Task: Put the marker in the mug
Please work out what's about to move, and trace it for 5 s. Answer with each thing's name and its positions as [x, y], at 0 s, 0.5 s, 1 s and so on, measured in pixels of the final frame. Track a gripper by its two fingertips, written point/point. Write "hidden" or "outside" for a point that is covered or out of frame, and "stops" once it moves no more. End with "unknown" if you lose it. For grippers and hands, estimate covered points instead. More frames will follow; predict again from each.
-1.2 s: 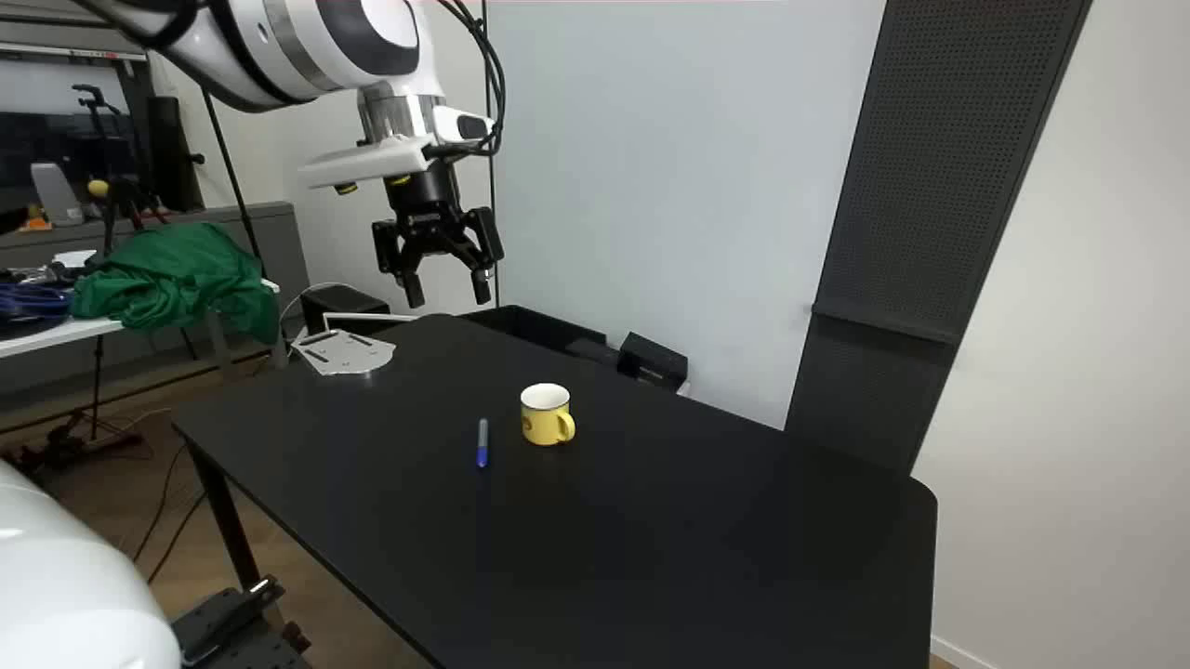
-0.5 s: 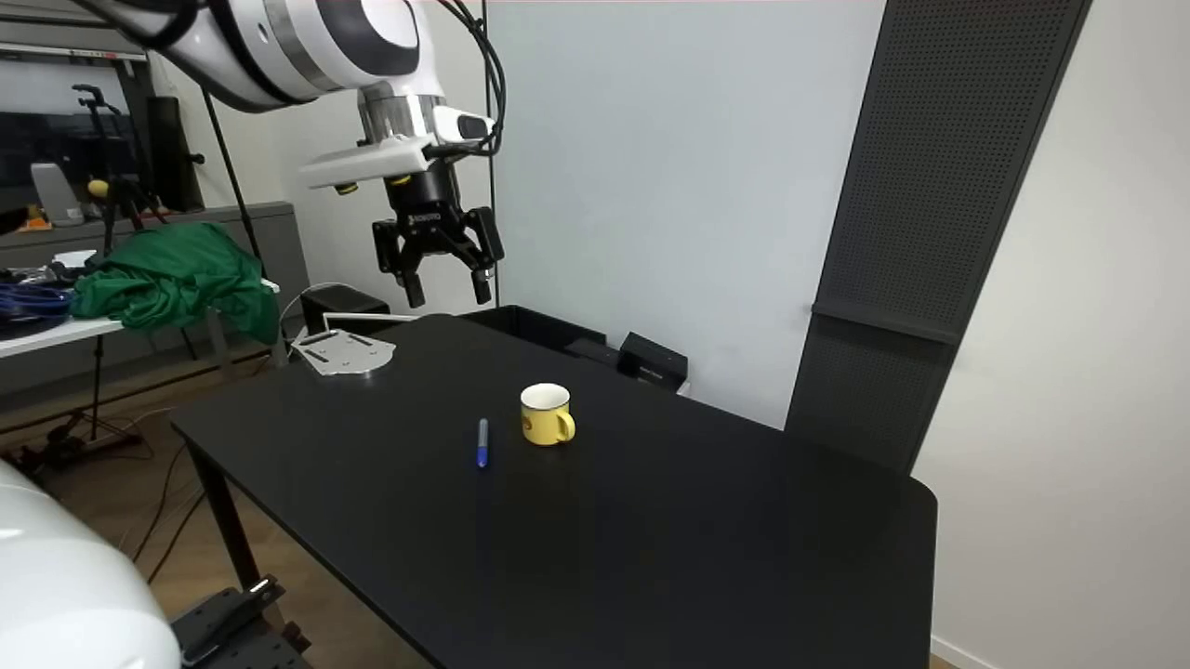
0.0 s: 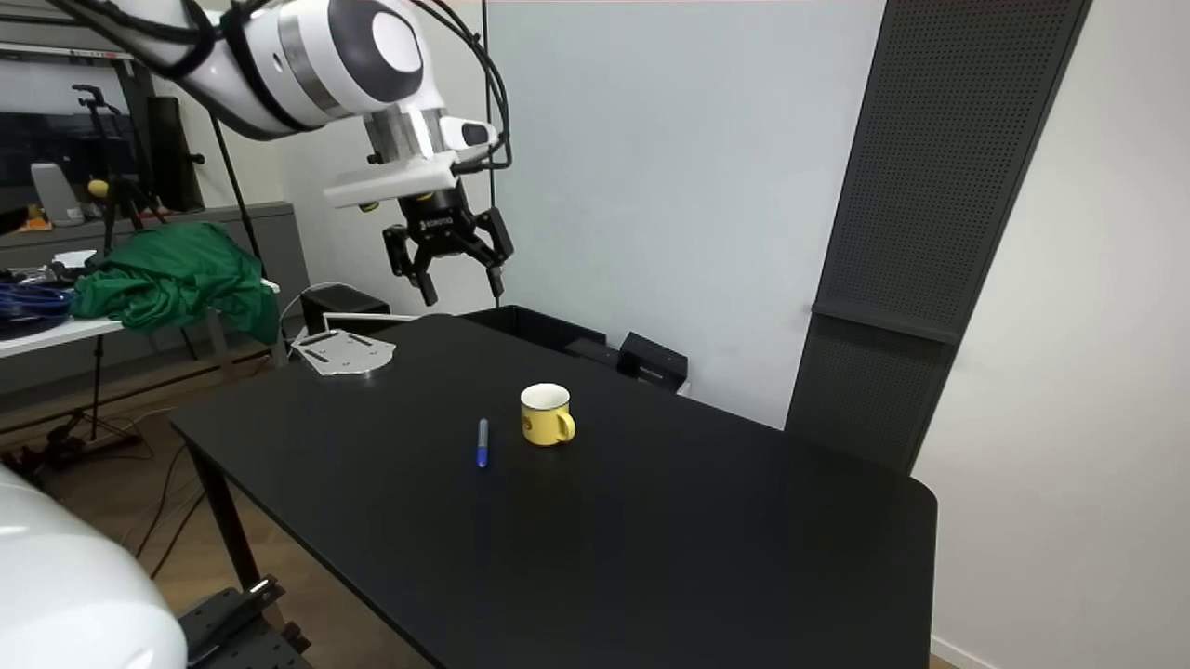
blue and grey marker: [482, 442] [482, 442] [482, 442] [482, 442] [482, 442] [482, 442] [482, 442] [482, 442] [483, 442] [488, 429] [495, 400]
gripper: [496, 293]/[435, 300] [486, 311]/[429, 322] [478, 330]/[423, 342] [488, 327]/[436, 343] [509, 368]/[459, 383] [497, 405]/[449, 412] [490, 424]/[443, 426] [498, 431]/[462, 433] [494, 447]/[483, 447] [494, 440]/[483, 440] [480, 391]/[468, 391]

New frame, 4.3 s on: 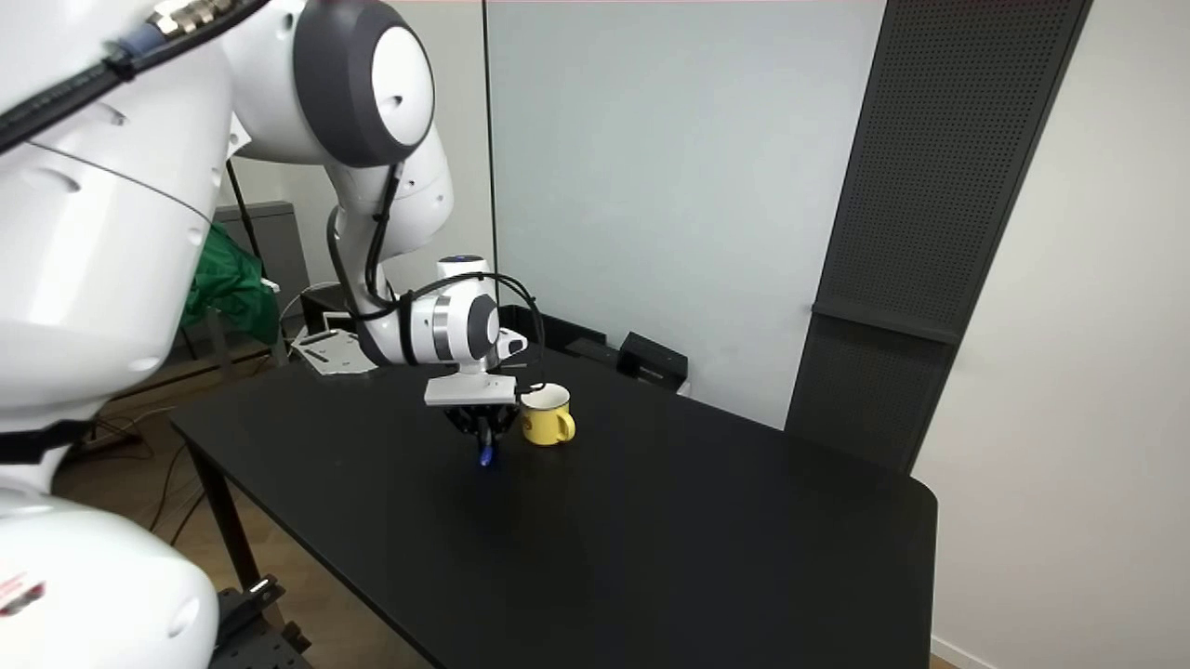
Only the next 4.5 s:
blue and grey marker: [485, 442] [492, 414] [498, 385] [504, 359] [513, 370] [522, 381] [531, 389] [538, 392] [540, 398] [541, 409]
gripper: [494, 446]/[484, 446] [488, 417]/[478, 417] [483, 365]/[472, 366] [506, 362]/[494, 362] [499, 373]/[488, 373] [513, 391]/[502, 391] [527, 392]/[516, 392] [534, 394]/[523, 393] [539, 396]/[523, 394] unknown

